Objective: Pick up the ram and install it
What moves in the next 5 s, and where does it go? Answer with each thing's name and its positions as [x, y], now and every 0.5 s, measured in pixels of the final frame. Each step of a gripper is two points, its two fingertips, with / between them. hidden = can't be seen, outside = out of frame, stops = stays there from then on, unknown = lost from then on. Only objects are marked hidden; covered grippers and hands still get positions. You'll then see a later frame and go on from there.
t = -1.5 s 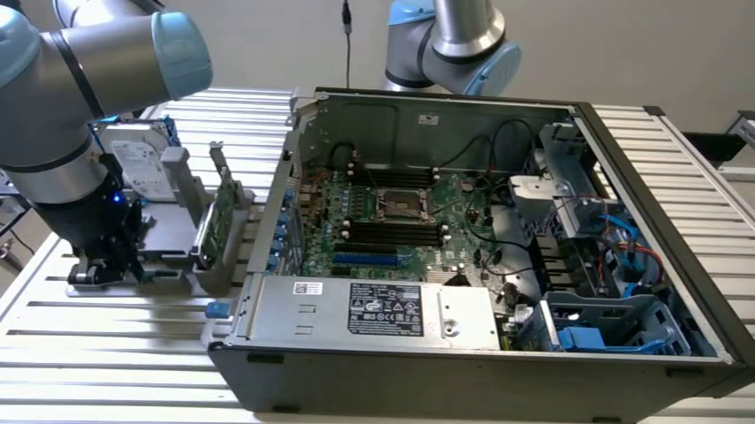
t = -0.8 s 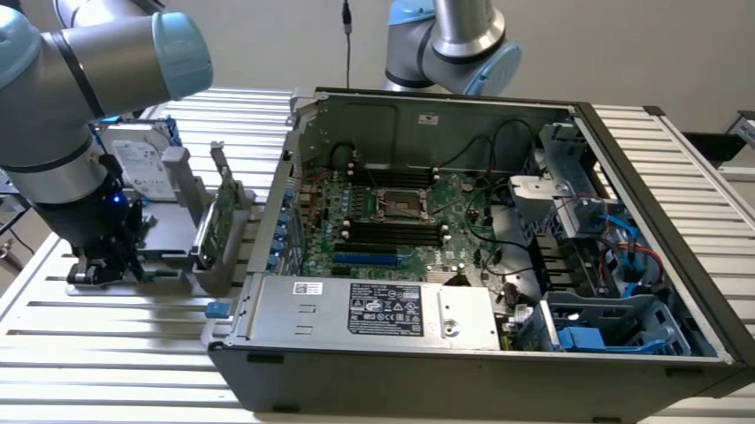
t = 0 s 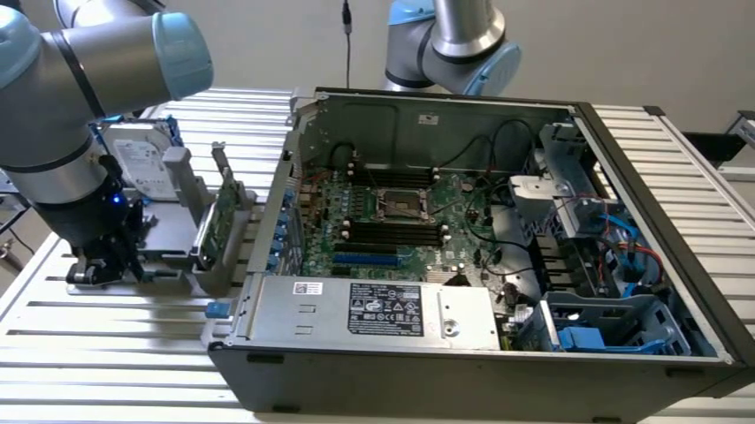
green RAM stick: [127, 277] [127, 276] [126, 275] [124, 273] [123, 270] [120, 266] [117, 262] [114, 257] [111, 253] [110, 247] [110, 241]
gripper: [133, 277]/[132, 279] [133, 276]/[132, 278] [132, 274]/[130, 277] [130, 272]/[129, 275] [128, 270]/[127, 272] [126, 266]/[125, 269] [123, 262]/[121, 265] [118, 255]/[116, 258] [114, 250]/[113, 253] [112, 244]/[111, 247] [112, 239]/[111, 241]

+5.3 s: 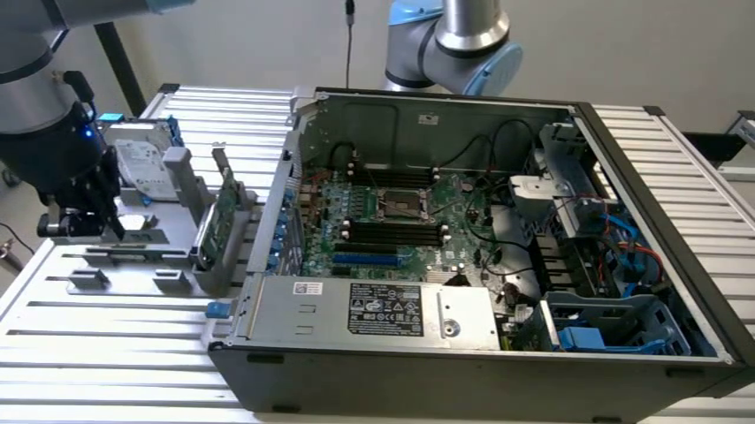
green RAM stick: [110, 237] [115, 227] [121, 217] [127, 206] [132, 196] [143, 184] [158, 173] [177, 167] [199, 167] [221, 166] [244, 166]
gripper: [114, 237]/[113, 239] [121, 233]/[120, 236] [130, 225]/[129, 228] [136, 212]/[135, 214] [144, 197]/[143, 200] [153, 183]/[153, 186] [167, 171]/[166, 174] [187, 166]/[187, 169] [210, 165]/[209, 168] [232, 165]/[232, 168] [254, 165]/[254, 168]

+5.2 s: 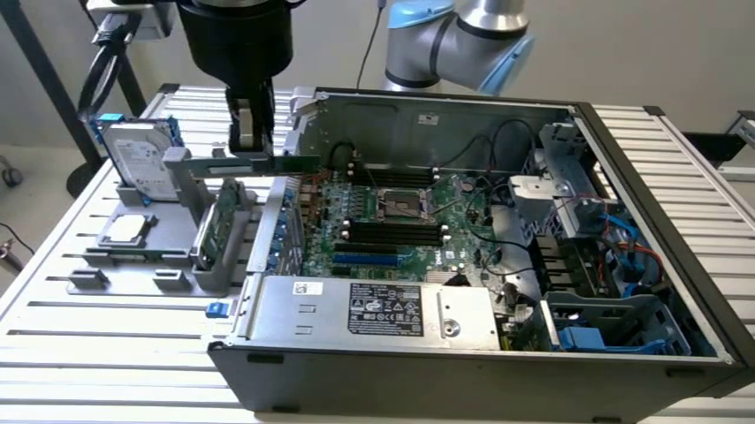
green RAM stick: [252, 166] [275, 167] [297, 167] [319, 168] [341, 168] [358, 167] [362, 161] [365, 157] [369, 154] [374, 156] [380, 159]
gripper: [263, 165]/[263, 168] [285, 166]/[285, 168] [307, 166]/[307, 169] [328, 167]/[328, 169] [350, 167]/[350, 170] [365, 166]/[366, 169] [368, 161]/[369, 163] [371, 155]/[371, 158] [374, 153]/[374, 155] [379, 155]/[379, 158] [383, 160]/[383, 162]

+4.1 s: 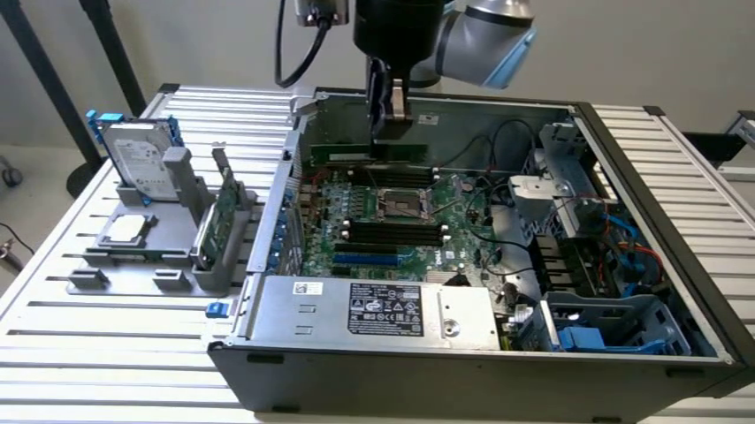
green RAM stick: [369, 153] [375, 157] [382, 160] [388, 164] [394, 167] [396, 170] [398, 171] [400, 172] [400, 176] [399, 181] [399, 185]
gripper: [375, 153]/[375, 155] [380, 156]/[380, 158] [383, 161]/[384, 163] [391, 165]/[391, 167] [399, 168]/[399, 170] [401, 170]/[402, 172] [402, 171]/[402, 173] [404, 171]/[404, 173] [404, 175]/[404, 177] [403, 179]/[403, 181] [403, 184]/[403, 186]

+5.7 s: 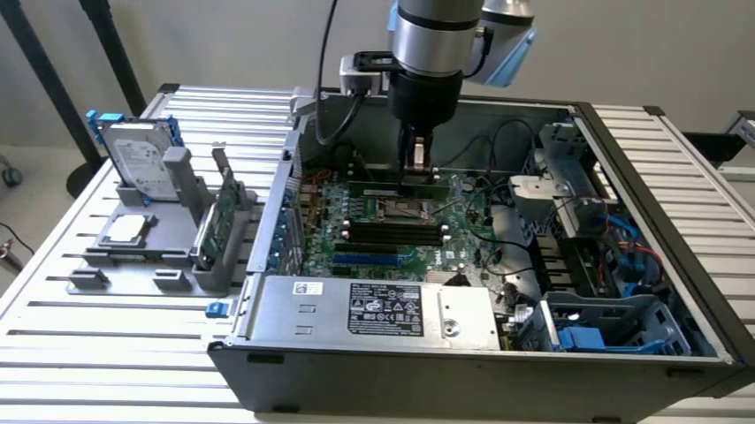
green RAM stick: [399, 191] [399, 192] [399, 193] [399, 193] [399, 195] [398, 199] [398, 204] [397, 209] [396, 214] stops
gripper: [402, 191]/[402, 193] [402, 194]/[402, 196] [402, 194]/[402, 196] [402, 194]/[402, 196] [402, 195]/[402, 197] [402, 199]/[402, 201] [401, 204]/[401, 206] [401, 209]/[401, 211] [401, 213]/[401, 214] stops

